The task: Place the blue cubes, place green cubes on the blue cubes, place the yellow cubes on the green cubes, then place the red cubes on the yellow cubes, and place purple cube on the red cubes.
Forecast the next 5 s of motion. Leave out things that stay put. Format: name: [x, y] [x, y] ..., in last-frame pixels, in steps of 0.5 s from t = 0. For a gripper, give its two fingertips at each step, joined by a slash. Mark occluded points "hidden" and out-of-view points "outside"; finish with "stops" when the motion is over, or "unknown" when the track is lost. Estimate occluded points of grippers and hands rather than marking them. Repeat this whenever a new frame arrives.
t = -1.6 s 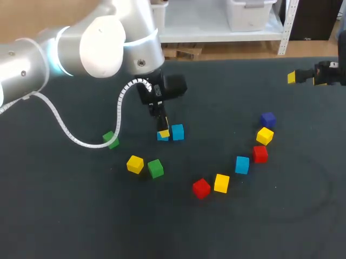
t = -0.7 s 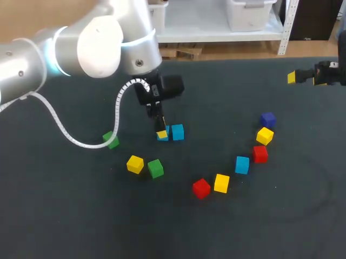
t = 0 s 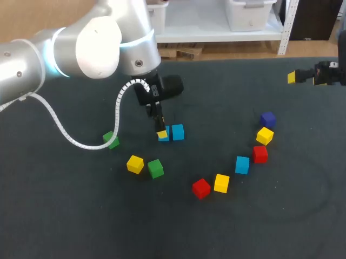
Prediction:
robot's left gripper: [162, 128]/[163, 136] [161, 129]/[163, 135] [161, 129]/[163, 136] [160, 125]/[164, 140] [154, 113]/[157, 131] [145, 106]/[145, 124] stops
robot's right gripper: [291, 81]/[315, 83] [291, 81]/[315, 83] [291, 81]/[315, 83] [291, 81]/[315, 83] [291, 81]/[315, 83] [291, 81]/[315, 83] [291, 81]/[315, 83] [286, 79]/[310, 79] [280, 81]/[300, 66] [295, 83]/[302, 59] [300, 84]/[295, 61]

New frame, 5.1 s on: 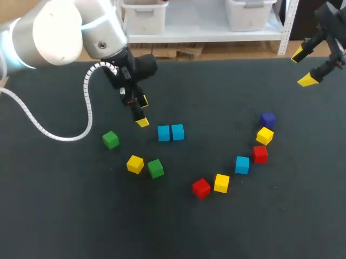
light blue cube: [242, 165] [242, 165] [242, 165] [242, 165] [242, 165] [242, 165] [242, 165] [240, 162] [230, 148] [215, 134] [205, 130]
robot's right gripper: [300, 83]/[294, 62] [293, 87]/[275, 66] [287, 103]/[256, 85] [275, 121]/[239, 110] [265, 149]/[231, 137] [262, 165]/[229, 154] [255, 167]/[230, 159] [247, 164]/[235, 160] [238, 147]/[228, 141] [220, 134]/[215, 127] [208, 132]/[207, 124]

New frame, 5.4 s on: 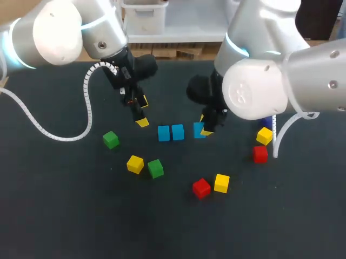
robot's right gripper: [204, 133]/[204, 125] [202, 132]/[202, 124] [199, 132]/[198, 124] [197, 133]/[197, 125] [197, 133]/[197, 126] [197, 136]/[196, 125] [199, 140]/[197, 119] [212, 128]/[212, 106] [234, 122]/[234, 99] [252, 123]/[251, 98] [255, 124]/[253, 100]

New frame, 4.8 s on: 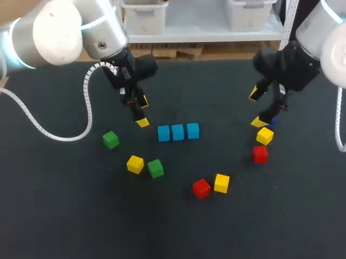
green cube: [111, 140] [111, 140] [111, 140] [111, 140] [111, 140] [113, 137] [124, 128] [143, 121] [160, 116] [167, 119] [170, 122]
robot's left gripper: [145, 106]/[145, 124] [134, 112]/[133, 131] [114, 123]/[97, 144] [122, 125]/[99, 143] [116, 134]/[103, 143] [114, 136]/[107, 142] [121, 119]/[116, 126] [137, 109]/[137, 116] [159, 113]/[160, 120] [167, 117]/[167, 124] [168, 119]/[169, 126]

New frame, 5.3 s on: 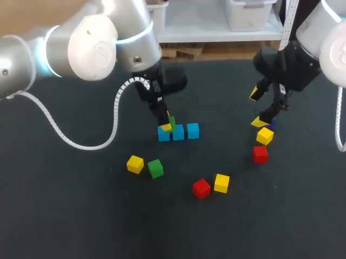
robot's left gripper: [167, 121]/[168, 128] [166, 122]/[167, 129] [167, 122]/[168, 128] [167, 121]/[168, 128] [167, 122]/[168, 128] [167, 122]/[168, 129] [168, 120]/[169, 130] [168, 111]/[169, 131] [152, 107]/[150, 128] [130, 107]/[126, 129] [126, 108]/[122, 130]

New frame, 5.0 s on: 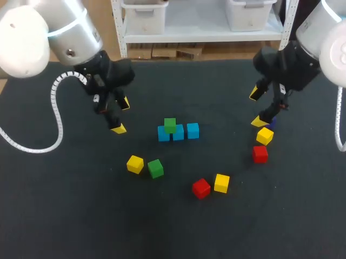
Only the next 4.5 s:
green cube: [156, 169] [156, 169] [156, 169] [156, 169] [156, 169] [156, 169] [156, 169] [157, 168] [157, 166] [179, 149]
robot's left gripper: [126, 108]/[122, 130] [121, 107]/[116, 129] [111, 107]/[105, 130] stops
robot's right gripper: [255, 124]/[253, 99] [254, 127]/[250, 101] [247, 132]/[239, 104] [224, 148]/[212, 119] [195, 164]/[183, 134] [179, 178]/[167, 150] [168, 180]/[157, 153] [162, 176]/[153, 157] [160, 170]/[156, 161] [178, 153]/[175, 145]

